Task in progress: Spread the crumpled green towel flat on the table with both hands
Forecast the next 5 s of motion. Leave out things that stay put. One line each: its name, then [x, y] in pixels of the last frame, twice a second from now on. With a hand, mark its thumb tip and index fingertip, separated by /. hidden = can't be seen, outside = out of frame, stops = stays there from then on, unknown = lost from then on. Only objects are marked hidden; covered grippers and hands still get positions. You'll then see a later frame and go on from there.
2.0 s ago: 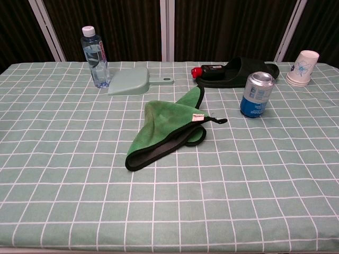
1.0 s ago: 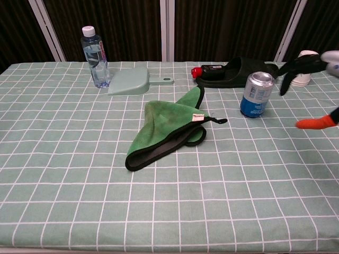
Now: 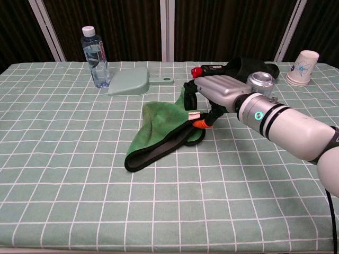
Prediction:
green towel with black trim: [165, 128] [164, 128] [164, 126] [157, 101] [143, 90] [138, 89] [139, 90] [140, 90] [138, 77] [132, 58] [130, 73]
left robot hand: outside outside outside [28, 89]/[35, 50] [77, 115]/[85, 84] [99, 132]/[105, 102] [112, 132]/[111, 111] [110, 116]/[111, 106] [83, 78]/[83, 69] [65, 31]/[68, 24] [61, 66]/[64, 58]
right robot hand: [193, 124]/[191, 109] [193, 117]/[192, 108] [175, 93]/[177, 86] [147, 47]/[150, 38] [133, 36]/[136, 27] [127, 33]/[130, 25] [129, 35]/[132, 27] [141, 36]/[145, 28] [168, 21]/[174, 14] [175, 10]/[182, 8] [186, 52]/[198, 46]

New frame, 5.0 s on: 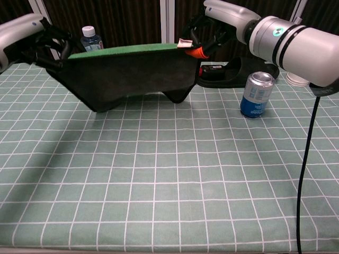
green towel with black trim: [130, 73] [135, 108] [151, 141] [158, 146] [163, 152] [163, 152] [163, 152] [163, 152] [162, 155] [160, 158] [160, 159]
left robot hand: [61, 66]/[64, 58] [62, 112]/[57, 103] [77, 162]/[101, 125] [74, 169]/[108, 123] [78, 156]/[103, 115] [103, 135]/[111, 146] [119, 137]/[127, 151] [126, 149]/[136, 159] [127, 162]/[135, 183] [113, 123]/[127, 140] [29, 87]/[39, 76]
right robot hand: [186, 52]/[198, 46] [203, 93]/[213, 85] [220, 134]/[229, 127] [221, 159]/[213, 135] [224, 154]/[206, 105] [226, 96]/[217, 47] [231, 95]/[222, 47] [236, 95]/[227, 47] [236, 98]/[228, 51] [248, 95]/[238, 43] [290, 100]/[276, 42]

